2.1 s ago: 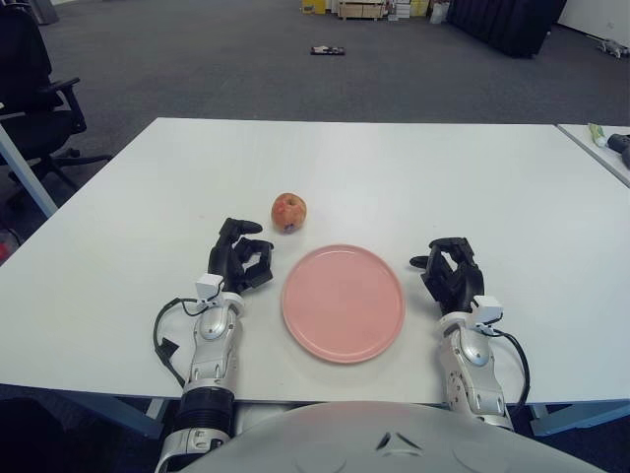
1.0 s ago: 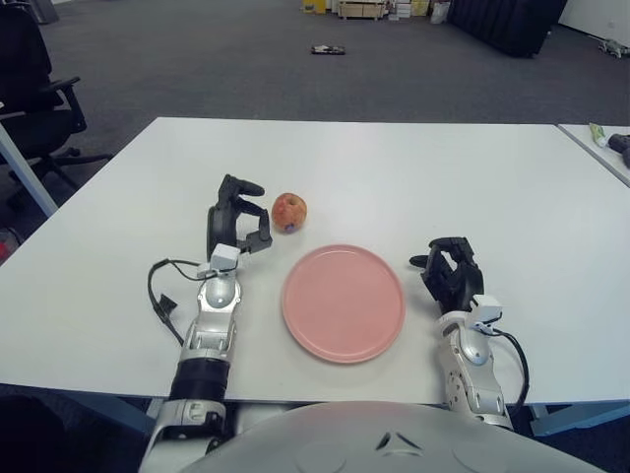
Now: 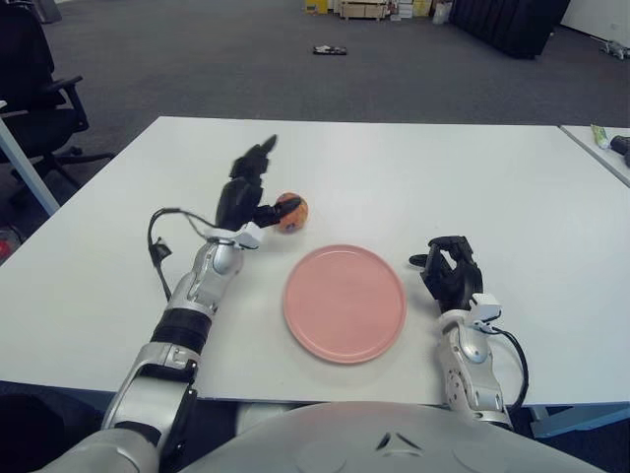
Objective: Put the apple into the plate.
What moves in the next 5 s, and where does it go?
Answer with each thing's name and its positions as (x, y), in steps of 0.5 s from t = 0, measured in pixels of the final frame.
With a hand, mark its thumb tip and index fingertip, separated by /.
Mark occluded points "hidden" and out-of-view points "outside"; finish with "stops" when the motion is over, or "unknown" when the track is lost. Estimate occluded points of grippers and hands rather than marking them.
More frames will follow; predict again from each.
left robot hand: (300, 200)/(276, 136) (304, 228)/(296, 160) (301, 229)/(295, 166) (299, 230)/(294, 170) (297, 229)/(289, 169) (297, 229)/(290, 176) (297, 228)/(294, 185) (292, 230)/(297, 191) (289, 229)/(297, 193) stops

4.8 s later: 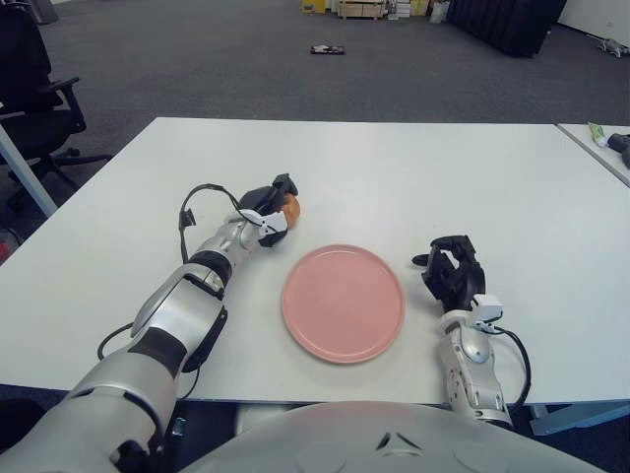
red apple: (282, 211) (278, 214) (282, 216) (292, 217) (302, 218) (332, 266) (341, 295) (350, 281) (354, 275) (352, 283) (347, 292)
left robot hand: (286, 229)/(296, 193) (283, 233)/(292, 195) (288, 237)/(299, 196) (298, 241)/(312, 196) (308, 244)/(326, 196) (327, 292)/(363, 254) (331, 316)/(372, 289) (341, 301)/(380, 275) (345, 295)/(384, 269) (343, 305)/(382, 278) (337, 314)/(377, 284)

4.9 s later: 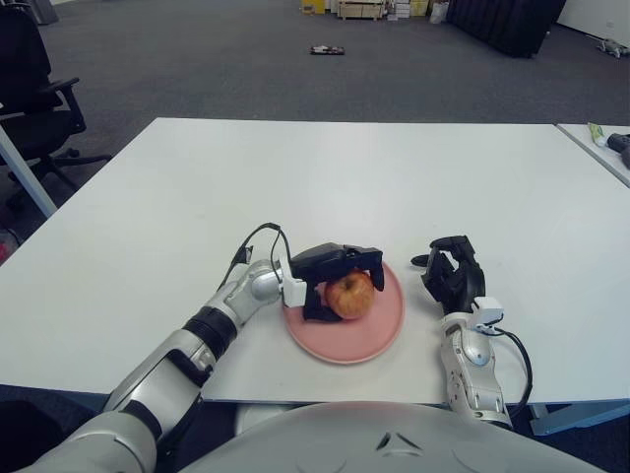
red apple: (349, 294) (335, 287) (324, 305) (323, 312) (326, 291) (325, 289) (325, 299) (333, 301) (338, 302) (332, 294) (325, 286)
left robot hand: (341, 318)/(380, 290) (322, 296)/(366, 263) (290, 263)/(337, 214) (254, 253)/(305, 187) (221, 224)/(275, 177) (201, 209)/(241, 181) (206, 213)/(226, 194) (235, 226)/(241, 208) (260, 237)/(254, 220) (264, 242)/(259, 224) (269, 247)/(265, 227)

